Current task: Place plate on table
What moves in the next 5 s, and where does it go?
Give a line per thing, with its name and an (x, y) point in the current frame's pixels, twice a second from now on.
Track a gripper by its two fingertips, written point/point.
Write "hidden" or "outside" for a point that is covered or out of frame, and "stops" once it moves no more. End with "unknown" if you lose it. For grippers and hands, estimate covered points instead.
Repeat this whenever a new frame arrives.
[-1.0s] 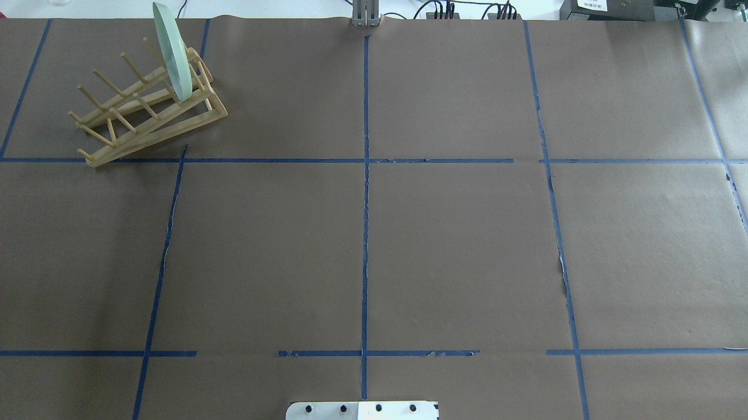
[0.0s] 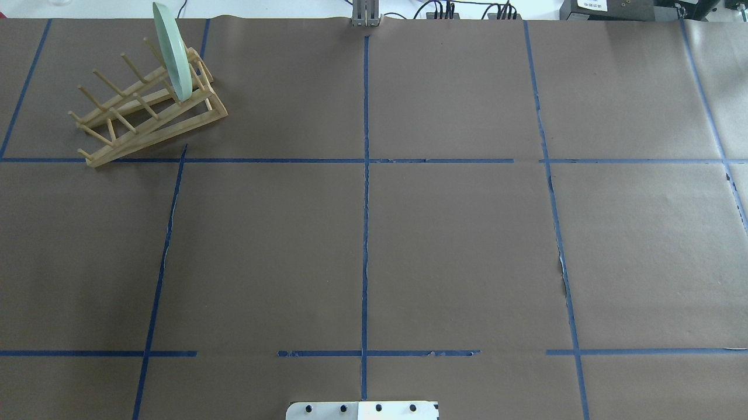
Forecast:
pale green plate: (172, 51) (172, 51) (172, 51) (172, 51) (172, 51) (172, 51) (172, 51) (165, 31) (163, 13) (192, 53) (227, 122)
black robot gripper: outside outside outside outside (139, 9)/(123, 15) (152, 17)/(135, 22) (164, 18)/(151, 23) (167, 10)/(159, 15) outside outside (248, 84)/(243, 89)

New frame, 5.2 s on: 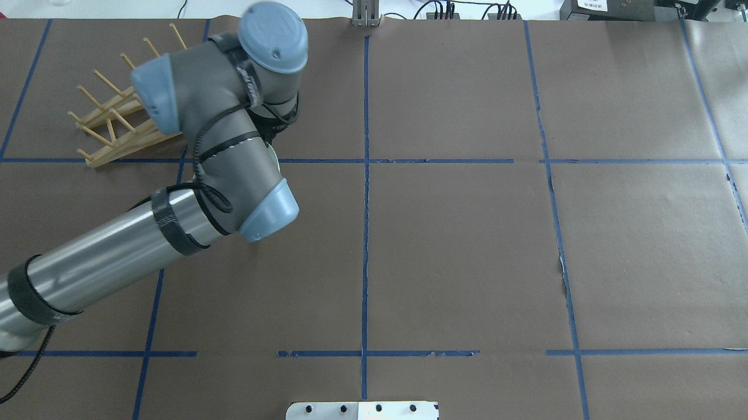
pale green plate: (244, 167) (240, 230) (243, 242) (248, 252) stops
black robot gripper: (272, 144)/(269, 149) (278, 204)/(277, 211) (277, 199)/(276, 207) (269, 160)/(267, 173) outside outside outside outside outside outside outside

